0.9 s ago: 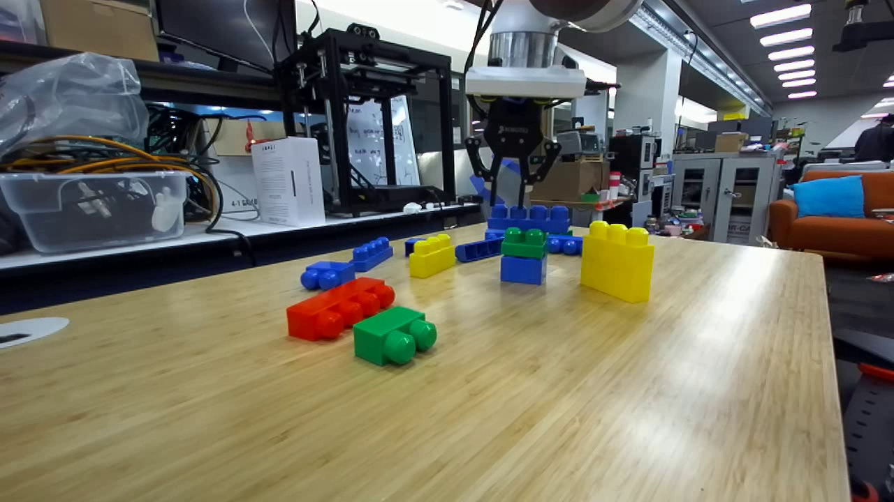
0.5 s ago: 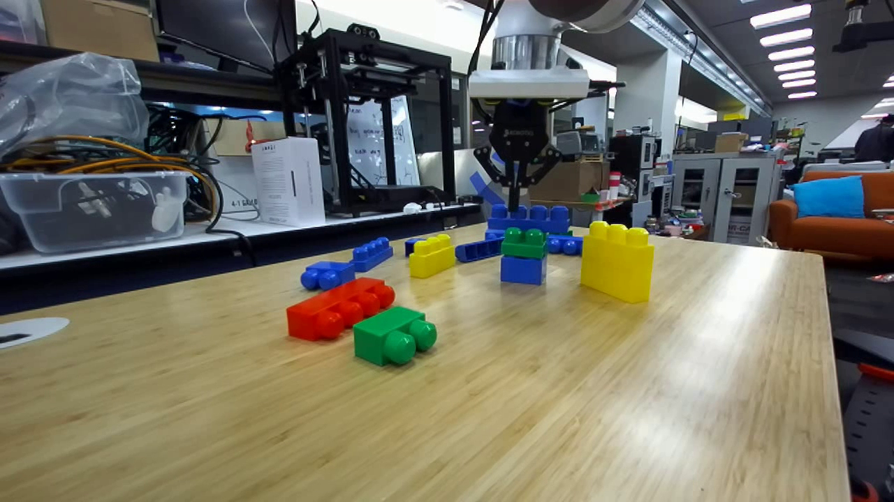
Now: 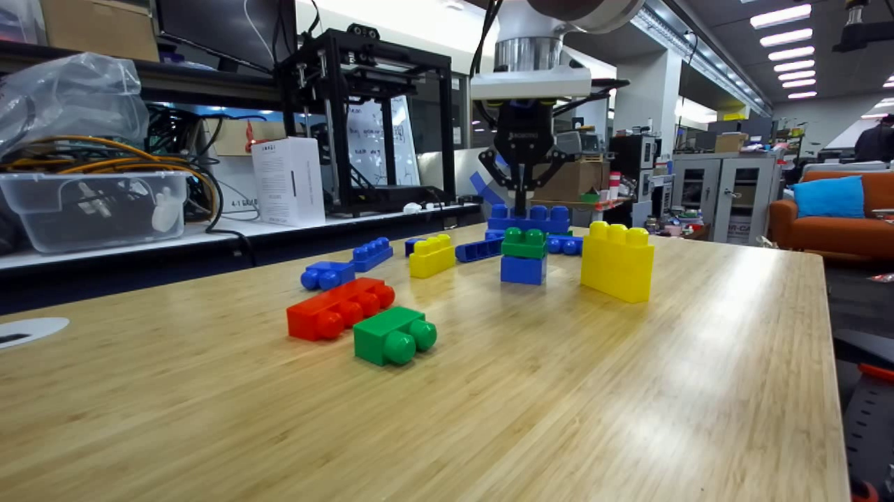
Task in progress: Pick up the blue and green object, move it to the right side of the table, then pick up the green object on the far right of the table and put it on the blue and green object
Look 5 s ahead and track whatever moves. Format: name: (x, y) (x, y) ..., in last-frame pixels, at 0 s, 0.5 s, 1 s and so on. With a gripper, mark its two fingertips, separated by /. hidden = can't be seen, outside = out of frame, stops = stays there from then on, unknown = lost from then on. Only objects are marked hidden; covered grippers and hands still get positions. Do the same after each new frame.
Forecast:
gripper: (519, 214)/(519, 214) (525, 219)/(524, 219) (527, 227)/(527, 227) (526, 230)/(526, 230) (526, 231)/(525, 231) (524, 233)/(523, 233) (515, 222)/(515, 222) (498, 212)/(498, 212) (479, 202)/(479, 202) (514, 181)/(514, 181) (568, 167)/(568, 167)

